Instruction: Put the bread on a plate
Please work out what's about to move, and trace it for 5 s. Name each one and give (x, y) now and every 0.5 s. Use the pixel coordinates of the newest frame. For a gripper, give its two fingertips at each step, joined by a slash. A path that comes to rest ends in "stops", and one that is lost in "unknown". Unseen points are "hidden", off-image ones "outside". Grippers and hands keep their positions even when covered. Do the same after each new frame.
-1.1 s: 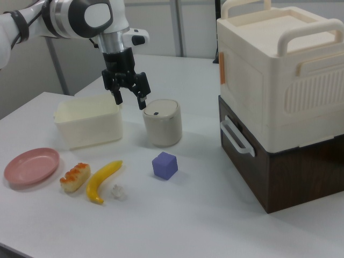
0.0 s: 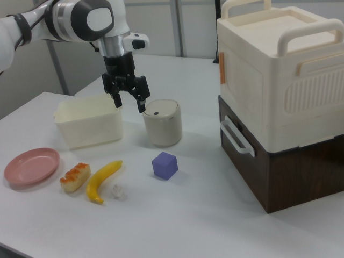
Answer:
bread with orange topping: (75, 177) (75, 177) (75, 177) (75, 177) (75, 177) (73, 172) (67, 167) (53, 166) (40, 165) stops
gripper: (141, 111)/(120, 107) (133, 117)/(112, 113) (100, 130)/(80, 125) (83, 153)/(65, 147) (84, 175)/(67, 169) (84, 179)/(73, 175) (73, 161)/(63, 157) (39, 156)/(24, 151) (42, 152)/(26, 147) (107, 127)/(88, 122) (131, 110)/(111, 105)

